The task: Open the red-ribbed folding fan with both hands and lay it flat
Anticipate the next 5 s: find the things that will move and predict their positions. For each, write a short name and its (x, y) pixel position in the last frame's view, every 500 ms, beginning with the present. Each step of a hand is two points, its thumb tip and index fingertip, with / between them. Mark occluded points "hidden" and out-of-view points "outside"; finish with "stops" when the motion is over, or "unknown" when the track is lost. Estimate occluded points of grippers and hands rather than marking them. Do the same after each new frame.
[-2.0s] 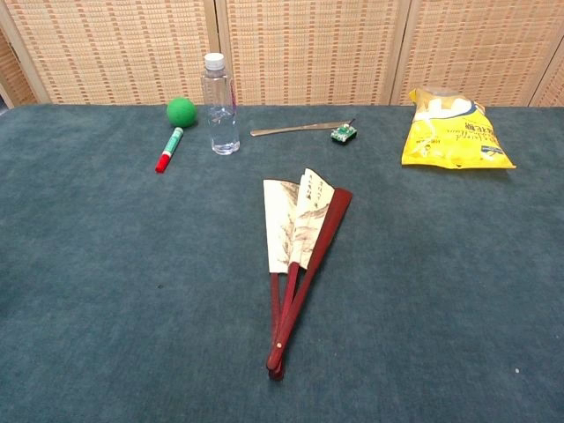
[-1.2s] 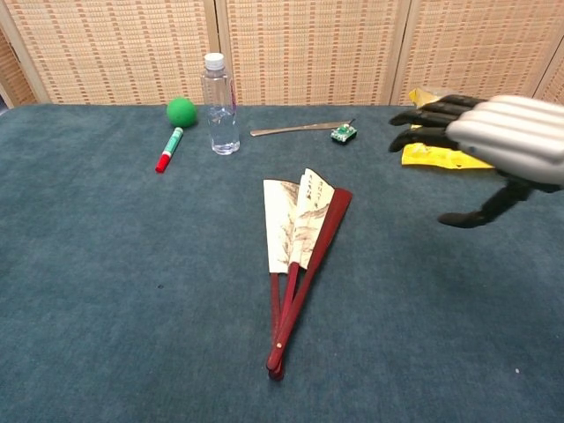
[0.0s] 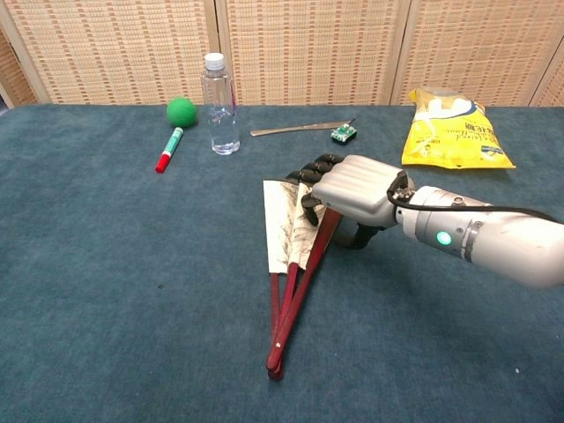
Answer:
red-ribbed folding fan: (299, 250) (297, 250) (297, 249) (279, 242) (273, 226) (228, 180) (147, 115) (103, 84) (97, 83) (94, 83) (90, 85)
left robot hand: outside outside outside outside outside (5, 237)/(25, 185) (49, 198)/(67, 161) (91, 147)/(98, 125) (102, 123)/(88, 110) (111, 121)/(96, 111) (115, 117)/(97, 108)
right robot hand: (332, 237)/(316, 224) (327, 235)/(317, 226) (329, 232)/(319, 222) (316, 209)/(310, 197) (311, 190)/(305, 179) (278, 142)/(271, 127) (200, 84)/(196, 65) (146, 63)/(147, 42) (141, 67)/(144, 47) (139, 67)/(144, 48) (134, 71)/(139, 53)

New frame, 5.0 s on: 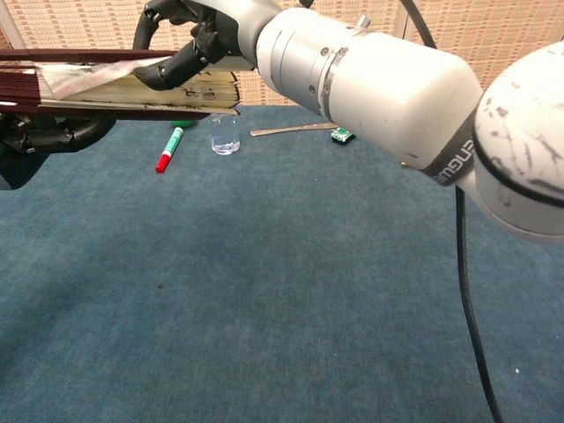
red-ribbed folding fan: (90, 85) (130, 94) (144, 93) (165, 94) (190, 96) (238, 102) (261, 111) (270, 111) (273, 118) (262, 143) (258, 176)
left robot hand: (115, 117)/(97, 108) (107, 108)/(92, 104) (100, 108)/(85, 106) (82, 104)/(68, 100) (68, 87)/(54, 85) (52, 76)/(40, 67) (46, 76)/(34, 64) (36, 57)/(25, 48) (32, 70)/(22, 57) (33, 117)/(26, 91) (45, 156)/(38, 119)
right robot hand: (134, 71)/(139, 53) (138, 67)/(150, 46) (163, 58)/(175, 34) (218, 57)/(227, 29) (263, 58)/(268, 25) (316, 50)/(318, 19) (357, 78)/(354, 45) (384, 86)/(378, 47) (399, 101)/(393, 66) (395, 153)/(392, 131) (405, 203)/(400, 184)

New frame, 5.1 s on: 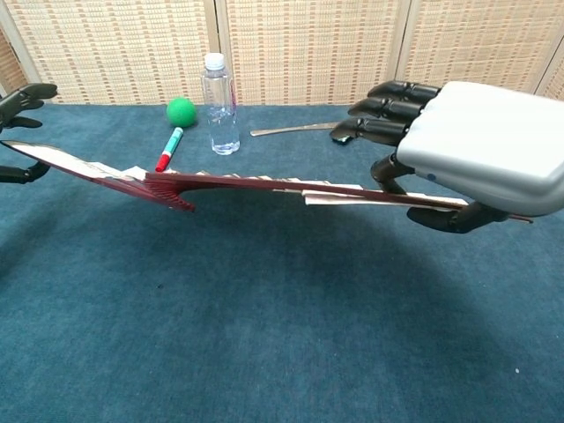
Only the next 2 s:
red-ribbed folding fan: (257, 183) (237, 215) (219, 246) (211, 249) (206, 267)
left robot hand: (48, 164)/(41, 124) (34, 193)/(41, 150) (18, 220)/(42, 162) (8, 227)/(40, 161) (1, 267)/(19, 204)
right robot hand: (408, 213)/(402, 194) (463, 229)/(373, 142) (507, 228)/(416, 140) (540, 212)/(451, 118) (557, 218)/(469, 123)

